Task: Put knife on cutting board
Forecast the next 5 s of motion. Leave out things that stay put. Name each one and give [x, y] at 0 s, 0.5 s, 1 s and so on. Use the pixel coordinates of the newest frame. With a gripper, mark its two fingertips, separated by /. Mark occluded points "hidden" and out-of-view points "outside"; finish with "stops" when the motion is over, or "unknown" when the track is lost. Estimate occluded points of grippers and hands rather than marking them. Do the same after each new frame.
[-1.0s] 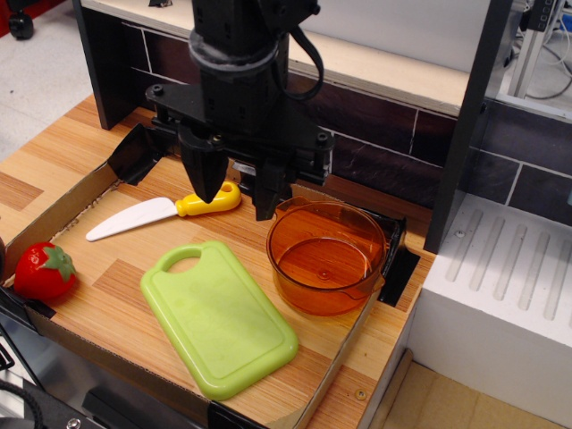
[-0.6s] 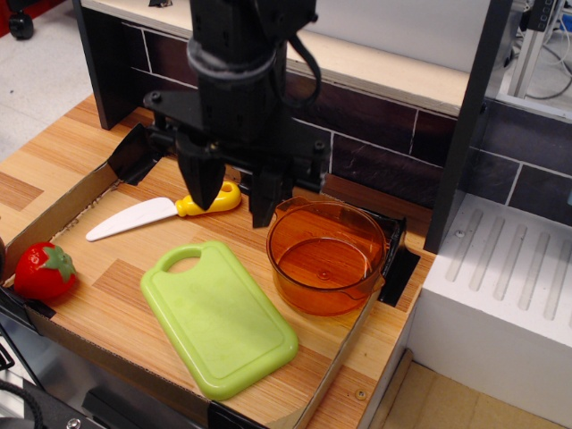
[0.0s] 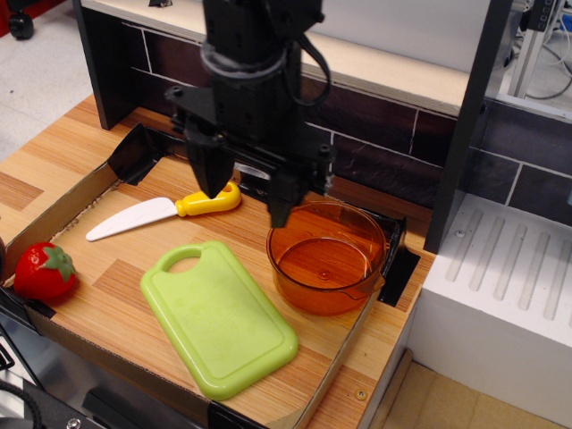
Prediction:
toy knife with white blade and yellow handle: [167, 210] [167, 210] [167, 210] [167, 210] [167, 210] [167, 206] [167, 202] [156, 185] [144, 169] [165, 206] [192, 268]
black robot gripper: [212, 197]/[278, 227] [216, 177]/[261, 223] [210, 152]/[232, 187] [178, 150]/[203, 186] [181, 166]/[205, 203] [189, 181]/[206, 207] [194, 189]/[206, 209] [182, 169]/[198, 189] [170, 150]/[189, 169] [172, 179]/[209, 187] [173, 241]/[217, 234]

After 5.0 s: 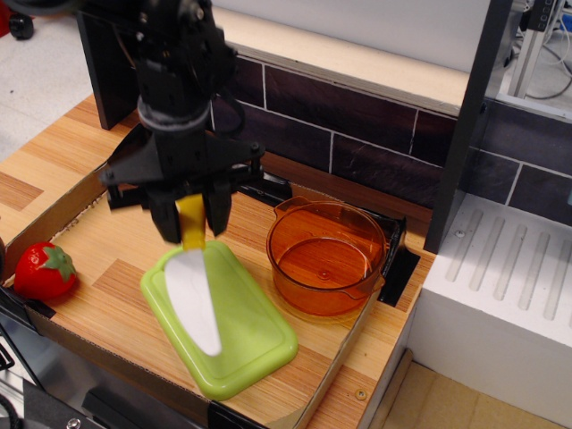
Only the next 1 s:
toy knife with white blade and yellow handle: [192, 268] [209, 277] [211, 290]
black robot gripper: [173, 241]/[217, 234] [181, 257]/[225, 243] [172, 274]/[239, 252]

